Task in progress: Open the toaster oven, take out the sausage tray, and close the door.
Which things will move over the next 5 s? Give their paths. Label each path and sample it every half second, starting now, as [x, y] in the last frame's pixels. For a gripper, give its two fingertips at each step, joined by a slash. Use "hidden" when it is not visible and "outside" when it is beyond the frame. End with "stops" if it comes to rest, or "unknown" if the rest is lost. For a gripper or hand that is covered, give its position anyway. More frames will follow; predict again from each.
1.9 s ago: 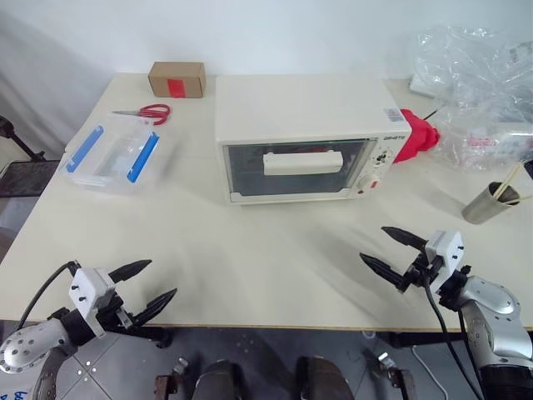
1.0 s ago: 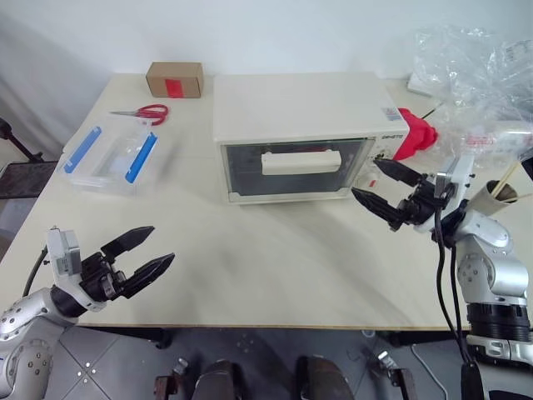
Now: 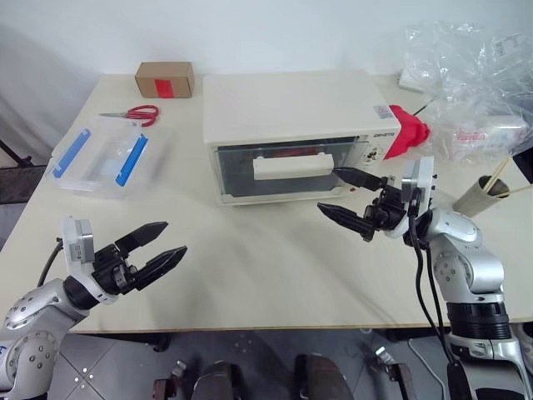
glass toaster oven door: [287, 168] [288, 168] [288, 169] [286, 170] [287, 170] [286, 170] [288, 175] [290, 194] [291, 202] [293, 214] [291, 227]
left gripper: [168, 223]/[187, 247] [188, 205]/[201, 221] [208, 187]/[214, 195] [213, 184]/[217, 188] [187, 202]/[198, 214] [173, 213]/[188, 230] [179, 211]/[194, 228] [188, 190]/[199, 204] [229, 175]/[228, 183] [238, 188]/[238, 195] [234, 209]/[237, 217]
right gripper: [332, 170]/[316, 203] [326, 185]/[314, 224] [319, 200]/[311, 244] [316, 205]/[309, 249] [315, 192]/[307, 234] [318, 181]/[306, 218] [317, 176]/[303, 216] [313, 202]/[307, 250] [315, 209]/[308, 257] [321, 202]/[313, 248] [325, 183]/[309, 226]

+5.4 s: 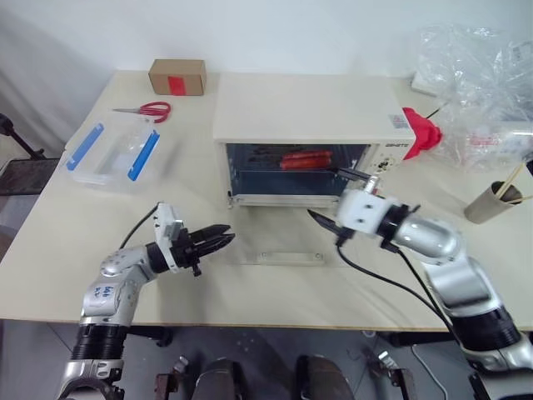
metal baking tray: [292, 156] [286, 156] [282, 156] [279, 155] [281, 163] [288, 184] [296, 208] [298, 218] [292, 224] [285, 226] [277, 225]
red sausage: [306, 163] [300, 163] [296, 162] [290, 159] [292, 167] [302, 192] [312, 222] [318, 229] [312, 232] [306, 233] [302, 234]
red sausage: [306, 154] [301, 154] [297, 153] [291, 149] [293, 155] [302, 175] [310, 198] [312, 203] [304, 206] [296, 206] [294, 212]
left gripper: [231, 226]/[236, 235] [217, 215]/[229, 232] [209, 212]/[225, 232] [209, 211]/[225, 231] [205, 209]/[221, 229] [195, 205]/[210, 226] [187, 208]/[202, 227] [215, 218]/[216, 229] [245, 218]/[239, 227] [257, 226]/[251, 234] [253, 235]/[249, 240]
right gripper: [328, 168]/[306, 209] [314, 166]/[304, 188] [298, 168]/[301, 174] [289, 165]/[291, 170] [290, 174]/[291, 179] [299, 199]/[302, 205] [310, 230]/[314, 237] [316, 237]/[320, 244] [312, 239]/[317, 246] [307, 239]/[312, 246] [311, 225]/[311, 250]

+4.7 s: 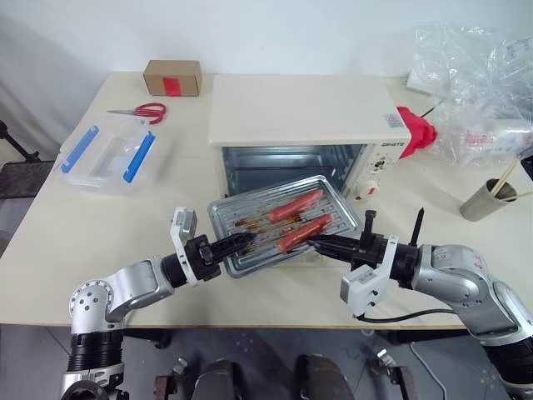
glass toaster oven door: [291, 239] [289, 239] [288, 239] [284, 238] [282, 238] [288, 238] [292, 220] [295, 171] stops
metal baking tray: [284, 226] [272, 225] [227, 232] [194, 250] [155, 247] [128, 227] [135, 225] [139, 222] [155, 248] [213, 273] [251, 273]
red sausage: [305, 233] [300, 235] [257, 235] [223, 251] [186, 242] [147, 214] [127, 215] [127, 212] [162, 234] [225, 299] [257, 302]
red sausage: [296, 206] [293, 216] [252, 222] [219, 237] [181, 230] [132, 209] [117, 208] [117, 205] [157, 221] [230, 286] [262, 291]
left gripper: [257, 234]/[252, 240] [250, 235]/[247, 241] [205, 248]/[203, 254] [177, 268]/[177, 274] [146, 267]/[147, 274] [126, 247]/[127, 254] [132, 244]/[133, 251] [137, 242]/[137, 248] [137, 262]/[137, 269] [182, 278]/[177, 285] [221, 274]/[215, 278]
right gripper: [306, 239]/[311, 246] [314, 216]/[311, 253] [376, 197]/[362, 228] [371, 228]/[369, 235] [356, 240]/[357, 242] [339, 244]/[339, 247] [342, 221]/[343, 223] [353, 168]/[353, 170] [365, 209]/[360, 252] [382, 218]/[377, 266] [401, 233]/[391, 279]

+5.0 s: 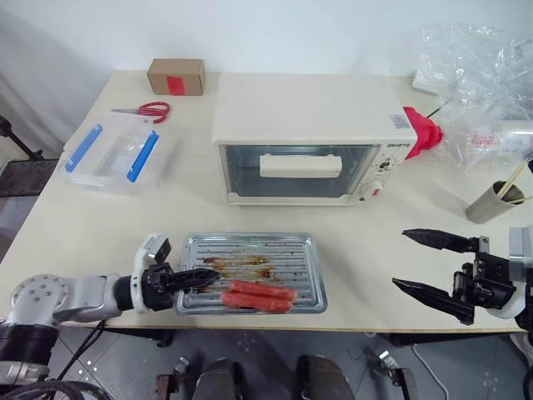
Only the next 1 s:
glass toaster oven door: [297, 171] [314, 172] [335, 176]
metal baking tray: [251, 273] [281, 254] [301, 254]
red sausage: [257, 302] [293, 278] [318, 278]
red sausage: [262, 291] [295, 267] [319, 267]
left gripper: [221, 274]/[215, 278] [257, 255]/[252, 259] [277, 254]/[272, 258]
right gripper: [401, 233]/[391, 279] [406, 242]/[392, 290] [423, 260]/[410, 311]

